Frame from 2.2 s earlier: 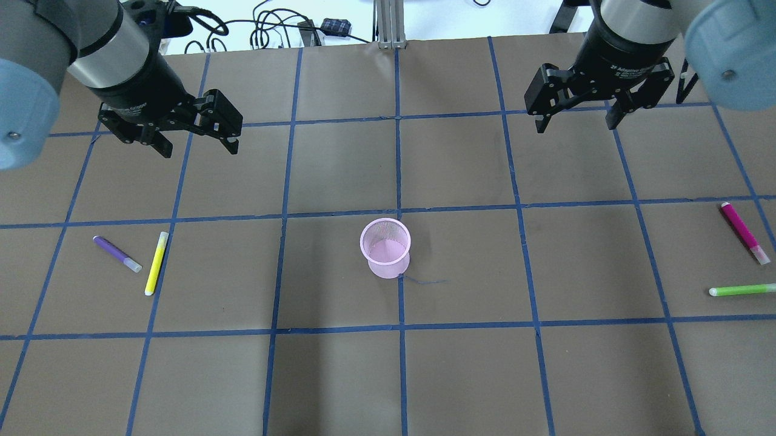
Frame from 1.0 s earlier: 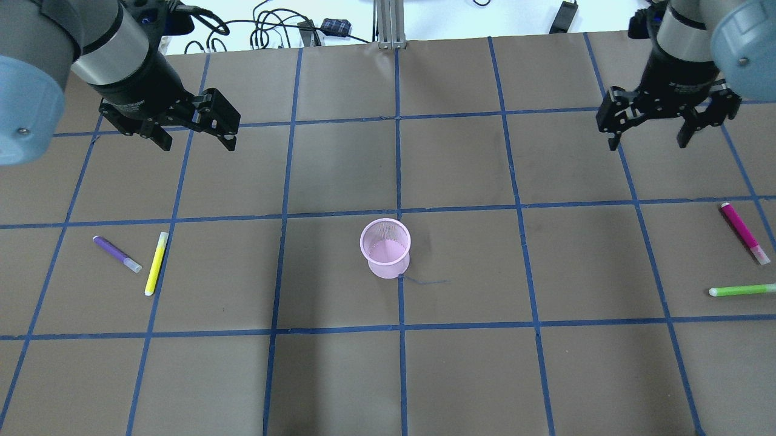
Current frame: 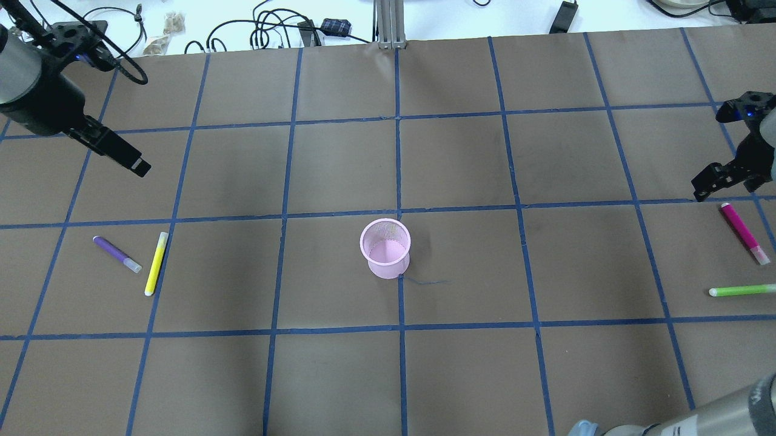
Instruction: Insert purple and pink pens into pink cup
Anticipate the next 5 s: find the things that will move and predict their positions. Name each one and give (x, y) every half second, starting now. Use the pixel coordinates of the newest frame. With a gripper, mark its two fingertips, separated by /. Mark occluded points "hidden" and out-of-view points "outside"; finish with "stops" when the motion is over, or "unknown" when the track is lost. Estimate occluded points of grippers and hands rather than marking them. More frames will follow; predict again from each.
purple pen: (118, 253) (118, 253) (118, 253) (118, 253) (118, 253) (118, 253) (118, 251) (119, 242) (117, 232) (110, 217) (119, 200)
pink pen: (744, 233) (744, 233) (744, 233) (744, 233) (745, 233) (748, 229) (736, 209) (655, 172) (564, 143) (473, 137) (419, 147)
robot's left gripper: (110, 151)/(147, 172) (75, 178)/(85, 212) (84, 180)/(68, 220) (90, 202)/(68, 240) (104, 214)/(80, 250) (114, 219)/(91, 255) (116, 221)/(96, 254) (114, 232)/(108, 240) (106, 229)/(104, 232) (86, 213)/(84, 217) (96, 197)/(95, 200)
robot's right gripper: (699, 196)/(747, 188) (709, 195)/(751, 182) (718, 212)/(755, 197) (717, 217)/(747, 204) (716, 218)/(741, 208) (723, 215)/(730, 212) (727, 190)/(734, 187) (659, 151)/(666, 147) (539, 124)/(546, 118) (451, 106)/(459, 100) (400, 129)/(408, 124)

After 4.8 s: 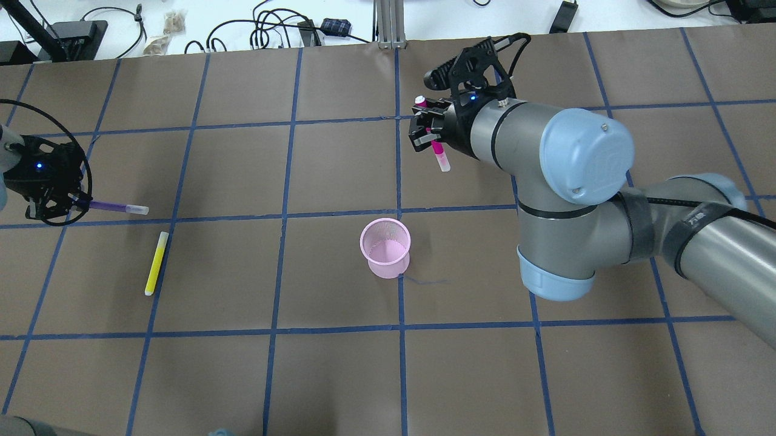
purple pen: (109, 206) (137, 189) (178, 186) (210, 189) (221, 192) (222, 195) (222, 196) (245, 200) (298, 216) (323, 225) (349, 234)
pink pen: (433, 134) (397, 170) (387, 181) (379, 192) (377, 203) (378, 218) (379, 237) (376, 240) (377, 249) stops
robot's left gripper: (89, 203)/(88, 207) (107, 191)/(106, 195) (141, 194)/(142, 198) (183, 198)/(184, 202) (189, 203)/(190, 207) (189, 204)/(190, 208) (189, 205)/(190, 209) (211, 211)/(213, 215) (260, 228)/(262, 232) (287, 239)/(289, 243) (309, 251)/(312, 255)
robot's right gripper: (416, 112)/(424, 107) (378, 151)/(387, 146) (370, 160)/(379, 155) (363, 170)/(372, 166) (358, 177)/(366, 172) (361, 189)/(370, 185) (349, 192)/(380, 178) (342, 151)/(385, 135) (363, 106)/(410, 93) (419, 81)/(472, 70) (460, 68)/(519, 62)

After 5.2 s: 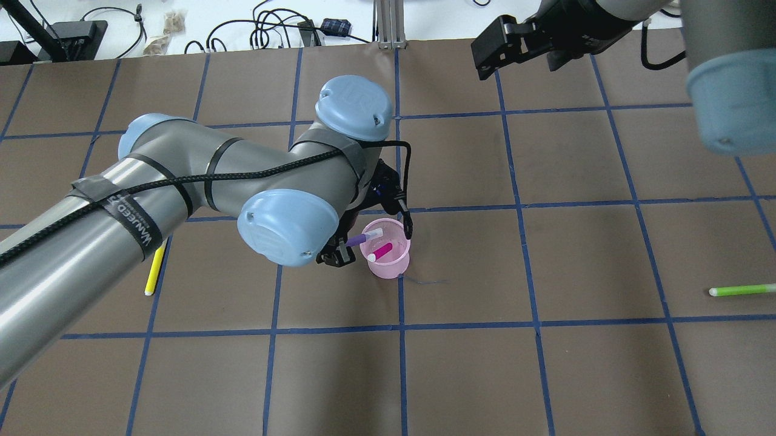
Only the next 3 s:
purple pen: (361, 239) (371, 239) (380, 239) (379, 245) stops
robot's left gripper: (318, 253)/(320, 256) (336, 244)/(338, 247) (341, 249)/(342, 253) (333, 230)/(348, 261) (304, 180)/(331, 225) (204, 132)/(251, 171) (165, 138)/(229, 145)
robot's right gripper: (482, 74)/(546, 66) (518, 126)/(587, 114) (541, 161)/(611, 149) (586, 154)/(657, 145) (586, 151)/(656, 144) (583, 139)/(653, 132) (571, 104)/(639, 97)

